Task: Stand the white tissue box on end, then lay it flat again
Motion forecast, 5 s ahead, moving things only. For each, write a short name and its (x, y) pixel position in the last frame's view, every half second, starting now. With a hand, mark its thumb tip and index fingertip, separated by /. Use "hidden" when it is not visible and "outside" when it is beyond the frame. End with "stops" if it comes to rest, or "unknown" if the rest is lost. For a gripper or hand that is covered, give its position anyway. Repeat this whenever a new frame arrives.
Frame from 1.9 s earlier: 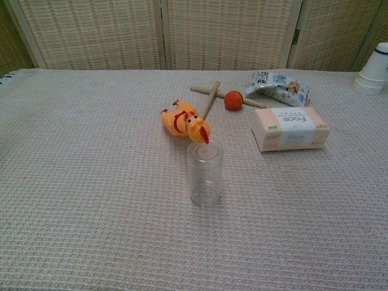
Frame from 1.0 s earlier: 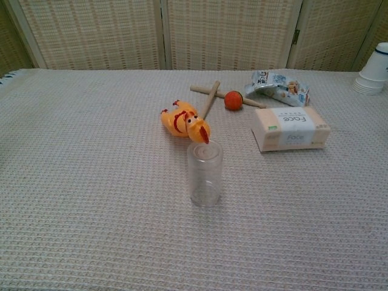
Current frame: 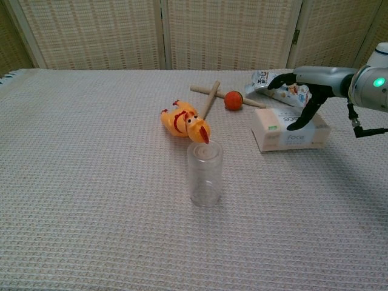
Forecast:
white tissue box: (290, 128) (290, 128) (288, 121) (290, 104) (304, 90) (297, 115) (313, 121) (332, 127) (344, 132) stops
five-fingered robot hand: (288, 129)/(268, 89) (281, 138)/(264, 107) (276, 130)/(263, 100) (282, 106)/(278, 79) (304, 81)/(312, 60) (299, 108)/(303, 85) (318, 115)/(318, 88) (341, 127)/(342, 96) (357, 135)/(357, 100) (361, 142)/(359, 99) (383, 111)/(372, 69)

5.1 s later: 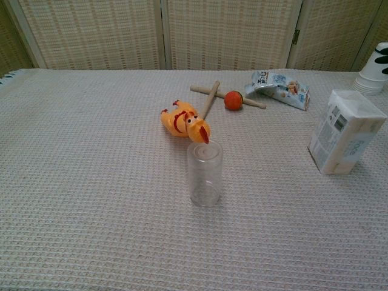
white tissue box: (345, 131) (345, 131) (345, 131) (345, 131) (345, 131) (345, 131) (344, 126) (324, 87) (299, 89) (283, 102) (276, 116)
five-fingered robot hand: (387, 103)/(375, 61) (387, 102)/(358, 44) (383, 118)/(339, 65) (375, 129)/(331, 79) (364, 130)/(325, 85) (360, 130)/(325, 93) (356, 121)/(328, 91) (341, 84)/(332, 53) (320, 89)/(316, 59) (304, 102)/(299, 73) (298, 118)/(293, 90)

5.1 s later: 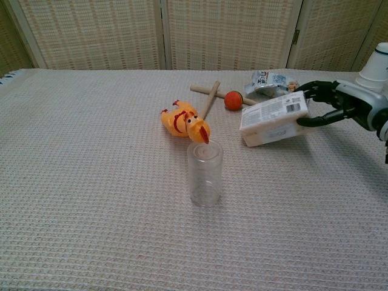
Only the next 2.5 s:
white tissue box: (275, 119) (290, 125) (296, 130) (291, 133) stops
five-fingered robot hand: (297, 121)/(292, 93) (312, 129)/(307, 103) (318, 137)/(314, 111) (314, 142)/(309, 111) (332, 127)/(328, 74) (380, 81)/(381, 6)

